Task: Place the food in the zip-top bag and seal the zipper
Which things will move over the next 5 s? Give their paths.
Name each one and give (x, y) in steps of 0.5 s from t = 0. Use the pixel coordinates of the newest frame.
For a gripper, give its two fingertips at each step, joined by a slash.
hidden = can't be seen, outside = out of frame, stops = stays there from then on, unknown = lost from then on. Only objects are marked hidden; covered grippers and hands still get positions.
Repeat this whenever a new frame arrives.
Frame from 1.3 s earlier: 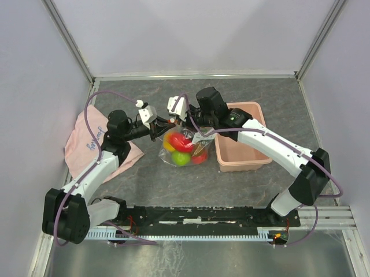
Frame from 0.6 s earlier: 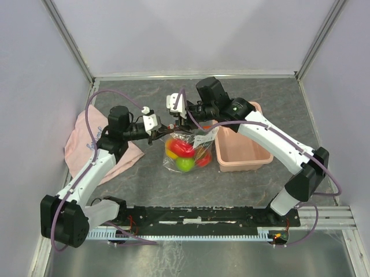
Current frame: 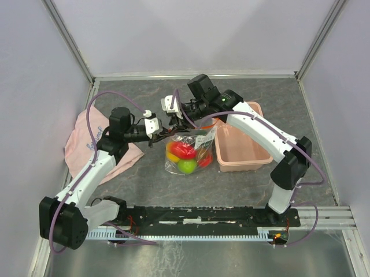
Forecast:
clear zip-top bag of toy fruit with orange zipper: (190, 150) (190, 148) (191, 142) (189, 136) (185, 131) (184, 124) (188, 127) (188, 139) (180, 148) (180, 160) (184, 173)
pink plastic bin: (242, 137) (242, 137) (242, 137) (242, 137) (242, 137) (242, 137) (245, 137) (250, 137) stops
robot's left gripper: (175, 134)/(175, 134) (174, 131)/(174, 131) (170, 125)/(170, 125) (164, 116)/(164, 116) (155, 109)/(155, 109) (152, 103)/(152, 103) (153, 94)/(153, 94) (138, 95)/(144, 97) (117, 113)/(133, 115) (115, 124)/(133, 124) (108, 128)/(128, 128)
robot's right gripper: (171, 132)/(169, 126) (176, 129)/(176, 128) (187, 124)/(187, 123) (190, 122)/(190, 121) (195, 121)/(195, 120) (207, 113)/(208, 112) (217, 110)/(218, 109) (202, 137)/(202, 136) (195, 174)/(195, 170) (196, 161)/(206, 143) (251, 129)/(275, 128)

